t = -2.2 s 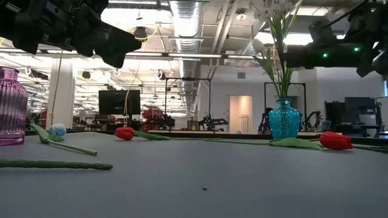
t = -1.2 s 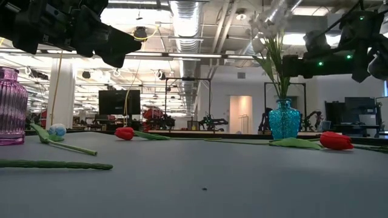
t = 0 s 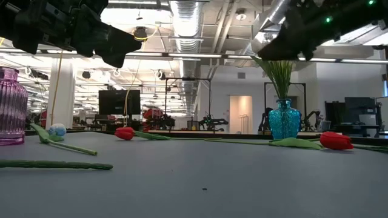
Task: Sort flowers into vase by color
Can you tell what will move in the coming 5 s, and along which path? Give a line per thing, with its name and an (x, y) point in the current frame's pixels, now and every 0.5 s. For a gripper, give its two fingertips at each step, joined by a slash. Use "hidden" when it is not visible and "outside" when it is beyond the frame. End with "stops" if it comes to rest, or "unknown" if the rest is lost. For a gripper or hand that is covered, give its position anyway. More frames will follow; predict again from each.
white tulip: (59, 139) (59, 139) (61, 139) (63, 140) (65, 140) (112, 104) (158, 68) (181, 43) (186, 31) (184, 40) (187, 33)
red tulip: (159, 136) (159, 136) (159, 136) (159, 136) (159, 136) (171, 136) (184, 136) (189, 136) stops
robot's left gripper: (140, 45)/(134, 41) (138, 61)/(133, 55) (139, 45)/(136, 41) (137, 40)/(135, 36) (136, 42)/(134, 37) (132, 39)/(130, 33) (157, 24)/(157, 17) (185, 36)/(185, 29) (183, 39)/(185, 28) (197, 43)/(201, 30) (193, 35)/(196, 24)
robot's right gripper: (257, 56)/(261, 60) (234, 67)/(236, 73) (137, 78)/(148, 84) (65, 124)/(83, 126) (87, 163)/(93, 162) (150, 142)/(150, 142) (194, 88)/(194, 88) (208, 44)/(208, 44) (208, 45)/(208, 45) (205, 56)/(205, 56) (207, 51)/(207, 51)

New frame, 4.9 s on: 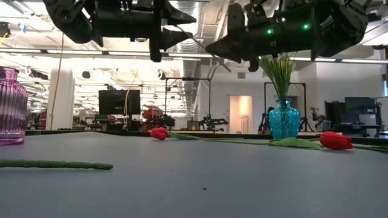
white tulip: (187, 33) (187, 33) (191, 40) (199, 48) (217, 58) (243, 57) (246, 57) (250, 54) (254, 52) (267, 47) (277, 43)
robot's left gripper: (193, 33)/(197, 21) (192, 37)/(195, 29) (192, 34)/(193, 34) (198, 41)/(198, 41) (228, 55)/(228, 55) (251, 55)/(251, 55) (251, 56)/(251, 56) (257, 56)/(257, 56) (265, 46)/(265, 46) (280, 33)/(280, 33) (281, 35)/(281, 35)
robot's right gripper: (207, 52)/(207, 52) (207, 51)/(207, 51) (205, 52)/(208, 54) (247, 64)/(252, 63) (304, 85)/(309, 84) (315, 86)/(320, 87) (316, 87)/(321, 87) (321, 86)/(325, 86) (305, 53)/(307, 56) (287, 48)/(288, 50) (275, 48)/(277, 50)

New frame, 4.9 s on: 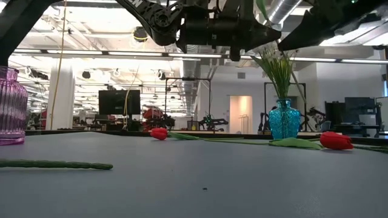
white tulip: (277, 44) (277, 43) (282, 41) (305, 35) (317, 35) (315, 43) (314, 49) (311, 55) (308, 61) (304, 70) (301, 77)
robot's left gripper: (281, 35)/(281, 35) (280, 35)/(280, 35) (276, 41)/(279, 38) (263, 54)/(267, 48) (263, 56)/(267, 50) (264, 56)/(267, 50) (263, 57)/(267, 51) (263, 59)/(267, 53) (263, 61)/(266, 55) stops
robot's right gripper: (277, 49)/(278, 51) (273, 49)/(274, 50) (278, 43)/(278, 43) (301, 41)/(301, 41) (312, 36)/(312, 37) (309, 48)/(309, 48) (303, 56)/(303, 56) (297, 63)/(297, 63) (292, 70)/(295, 72) (283, 81)/(286, 82) (294, 83)/(297, 84)

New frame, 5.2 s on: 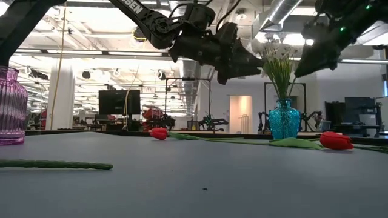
red flower bunch: (379, 149) (379, 149) (379, 149) (379, 149) (379, 149) (379, 149) (379, 149) (379, 137) (381, 88) hidden (212, 8)
robot's left gripper: (260, 71)/(263, 65) (242, 63)/(244, 57) (240, 66)/(241, 61) (226, 74)/(224, 68) (211, 97)/(208, 96) (202, 75)/(200, 74) (199, 70)/(198, 68) (197, 58)/(194, 55) (182, 31)/(180, 28) outside outside
robot's right gripper: (294, 77)/(295, 78) (300, 51)/(298, 55) (332, 26)/(325, 35) outside (384, 106)/(371, 108) outside outside/(380, 139) outside (378, 122)/(378, 122) outside outside

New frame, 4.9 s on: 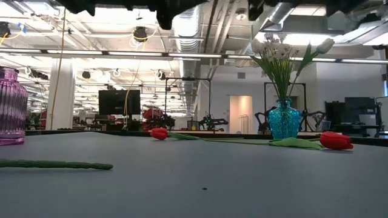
red flower bunch: (213, 7) (204, 11) (197, 15) (195, 15) (166, 19) (109, 16) (79, 12) (71, 8) (68, 11) (74, 22) (73, 26)
robot's left gripper: outside (208, 2)/outside (206, 18)/(208, 8) (206, 17)/(206, 16) (184, 1)/(184, 1) outside (78, 14)/(78, 13) (62, 13)/(60, 12) (52, 31)/(51, 29) (55, 36)/(55, 34) (58, 42)/(57, 41)
robot's right gripper: outside outside outside outside outside/(212, 6) (215, 11)/(211, 24) (201, 20)/(198, 34) (201, 19)/(198, 33) (203, 20)/(199, 35) (203, 20)/(199, 34) (202, 14)/(199, 30)

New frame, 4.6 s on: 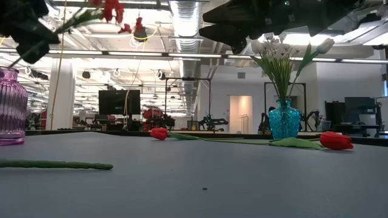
red flower bunch: (76, 25) (73, 26) (70, 28) (71, 30) (78, 33) stops
robot's left gripper: (57, 42)/(57, 41) (56, 42)/(56, 40) (52, 44)/(51, 43) (48, 45)/(44, 39) (38, 44)/(33, 37) (49, 34)/(45, 27) (54, 20)/(51, 13) (67, 27)/(61, 16) (75, 43)/(67, 29) (87, 51)/(79, 43) (82, 36)/(81, 35)
robot's right gripper: (203, 20)/(199, 35) (202, 13)/(199, 29) (202, 12)/(198, 28) (202, 10)/(198, 27) (202, 10)/(198, 27) (202, 11)/(198, 26) (201, 14)/(198, 28) (203, 18)/(199, 32) stops

